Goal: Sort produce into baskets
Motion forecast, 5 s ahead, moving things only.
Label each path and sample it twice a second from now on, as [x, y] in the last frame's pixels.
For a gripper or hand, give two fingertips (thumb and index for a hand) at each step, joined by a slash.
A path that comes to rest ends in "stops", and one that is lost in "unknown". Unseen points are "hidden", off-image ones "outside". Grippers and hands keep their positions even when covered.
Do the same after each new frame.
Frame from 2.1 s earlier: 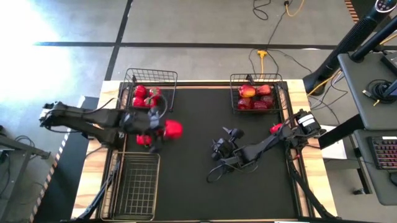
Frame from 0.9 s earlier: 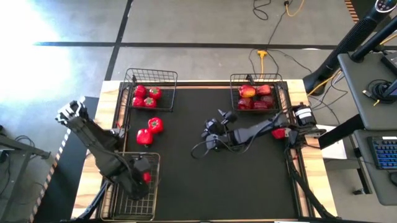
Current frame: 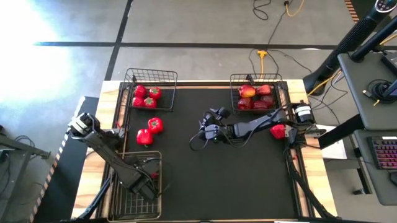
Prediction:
red bell pepper: [155, 125] [155, 125] [155, 125] [155, 125] [156, 125] [158, 124] [160, 123] [153, 147] [145, 162] [139, 167] [133, 171]
left gripper: [152, 170]/[145, 182] [153, 168]/[142, 184] [158, 150]/[151, 167] [159, 130]/[155, 147] [160, 117]/[158, 134] [161, 117]/[160, 132] [163, 116]/[161, 130] [157, 140]/[150, 154] [150, 155]/[140, 169] [144, 160]/[133, 174] [140, 163]/[128, 177]

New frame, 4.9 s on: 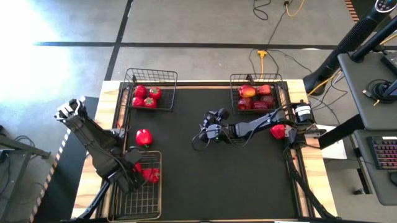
red bell pepper: [145, 137] [145, 137] hidden [145, 138] [150, 144] [155, 150] [158, 153] hidden hidden [138, 198] [138, 198]
left gripper: [139, 165]/[128, 178] [145, 152]/[133, 169] [150, 129]/[146, 147] [148, 130]/[145, 146] [153, 136]/[149, 152] [159, 142]/[153, 158] [157, 159]/[149, 172] [145, 190]/[131, 201] [146, 192]/[131, 204] [156, 185]/[140, 199] [189, 177]/[176, 195]
right gripper: [209, 111]/[200, 125] [209, 111]/[200, 125] [209, 112]/[200, 125] [208, 113]/[199, 126] [209, 113]/[201, 126] [211, 112]/[202, 125] [211, 118]/[202, 131] [207, 133]/[199, 147] [213, 161]/[207, 178] [220, 176]/[215, 193] [222, 180]/[218, 198]

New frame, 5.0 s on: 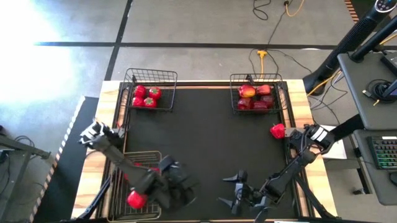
red bell pepper: [138, 198] [138, 198] [138, 198] [138, 198] [138, 198] [138, 198] [138, 198] [137, 198] [132, 198] [132, 204] [131, 205]
small red bell pepper: [278, 131] [278, 131] [278, 131] [278, 131] [278, 131] [277, 132] [271, 136] [235, 156] [212, 170] [211, 172] [214, 180]
left gripper: [189, 177]/[176, 195] [202, 155]/[212, 173] [214, 164]/[217, 183] [210, 167]/[215, 186] [208, 169]/[213, 187] [207, 170]/[211, 188] [207, 170]/[211, 188] [203, 171]/[205, 190] [194, 164]/[197, 181] [198, 163]/[204, 183] [207, 166]/[210, 188]
right gripper: [222, 180]/[218, 198] [236, 173]/[230, 184] [247, 137]/[243, 159] [270, 126]/[263, 143] [280, 123]/[272, 137] [279, 125]/[273, 138] [274, 129]/[269, 142] [232, 151]/[234, 163] [210, 164]/[212, 177] [210, 165]/[211, 178] [213, 173]/[215, 186]

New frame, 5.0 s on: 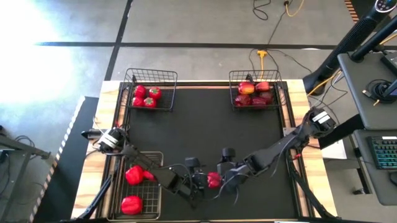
small red bell pepper: [214, 180] [212, 177] [210, 174] [208, 172] hidden hidden hidden [148, 185] hidden [148, 185] [148, 185]
left gripper: [207, 166]/[210, 188] [207, 166]/[210, 184] [208, 165]/[210, 181] [202, 166]/[203, 180] [176, 174]/[171, 187] [154, 180]/[145, 192] [154, 180]/[145, 192] [156, 179]/[144, 194] [173, 163]/[167, 183] [189, 138]/[187, 158] [186, 112]/[191, 129]
right gripper: [213, 173]/[215, 186] [214, 167]/[215, 184] [215, 161]/[215, 181] [216, 157]/[215, 178] [216, 159]/[215, 178] [216, 161]/[214, 177] [215, 161]/[214, 177] [216, 161]/[214, 177] [215, 162]/[213, 178] [213, 155]/[212, 171] [210, 138]/[207, 153]
hand on the left: outside outside outside outside outside outside outside outside outside [158, 11]/[157, 15] [121, 22]/[135, 30]
hand on the right: outside outside outside outside outside outside outside [244, 3]/[246, 7] [223, 24]/[226, 27] [202, 34]/[205, 38] [192, 30]/[195, 34]

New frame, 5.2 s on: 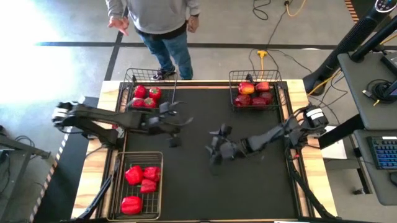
left gripper: [185, 103]/[193, 119] [155, 112]/[159, 115] [151, 113]/[152, 115] [152, 115]/[152, 117] [153, 116]/[154, 119] [155, 122]/[155, 125] [157, 129]/[157, 131] [159, 131]/[159, 134] stops
right gripper: [209, 133]/[206, 147] [207, 126]/[207, 138] [223, 121]/[228, 127] [237, 119]/[241, 123] [248, 119]/[250, 122] [252, 123]/[252, 125] [250, 126]/[250, 128] stops
hand on the left: [109, 26]/[127, 35] [116, 24]/[134, 36] [128, 27]/[144, 38] [133, 27]/[149, 37] [135, 25]/[151, 34] [131, 21]/[146, 32] [132, 23]/[137, 32] [138, 29]/[136, 33] [126, 26]/[123, 31] outside outside
hand on the right: [189, 29]/[192, 32] [196, 37]/[199, 41] [201, 41]/[204, 44] [202, 43]/[206, 46] [203, 44]/[206, 47] [202, 44]/[205, 47] [196, 43]/[199, 47] [188, 41]/[191, 44] [173, 37]/[176, 42] [153, 45]/[161, 51] [121, 61]/[134, 69]

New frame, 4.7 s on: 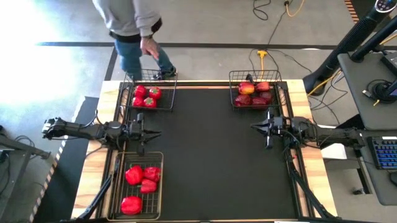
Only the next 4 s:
hand on the right: [145, 53]/[156, 59] [103, 62]/[116, 70] [72, 42]/[81, 49] outside outside outside outside outside outside

